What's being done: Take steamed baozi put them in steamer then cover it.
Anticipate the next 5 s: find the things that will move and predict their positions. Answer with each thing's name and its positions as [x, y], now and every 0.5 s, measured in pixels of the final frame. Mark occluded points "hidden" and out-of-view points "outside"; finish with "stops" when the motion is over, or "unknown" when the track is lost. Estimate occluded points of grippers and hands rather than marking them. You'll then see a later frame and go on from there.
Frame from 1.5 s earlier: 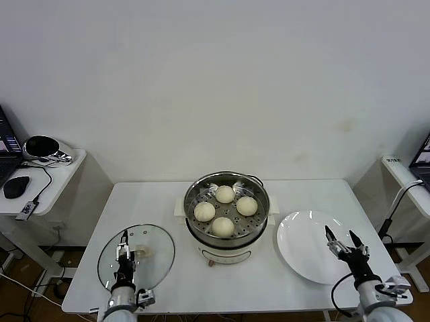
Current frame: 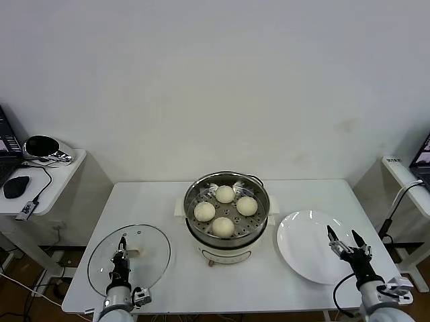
glass lid with cream handle: [129, 261] [117, 234] [137, 203] [186, 189] [219, 193] [228, 199] [228, 202] [227, 203] stops
robot's left gripper: [126, 240] [103, 212] [118, 186] [174, 165] [214, 167] [224, 174] [224, 179] [223, 182] [223, 182] [223, 183] [227, 184]
robot's right gripper: [342, 231] [340, 233] [341, 239] [345, 244] [346, 245] [350, 243] stops

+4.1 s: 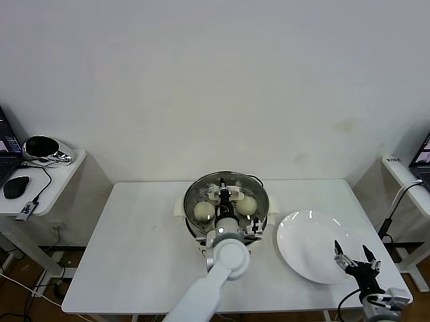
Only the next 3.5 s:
robot's left gripper: [223, 182] [224, 184] [228, 185] [229, 188] [207, 193] [173, 213] [160, 258] [153, 275]
robot's right gripper: [351, 245] [350, 245] [351, 245] [351, 246] [342, 245] [325, 250] [313, 260] [313, 264]

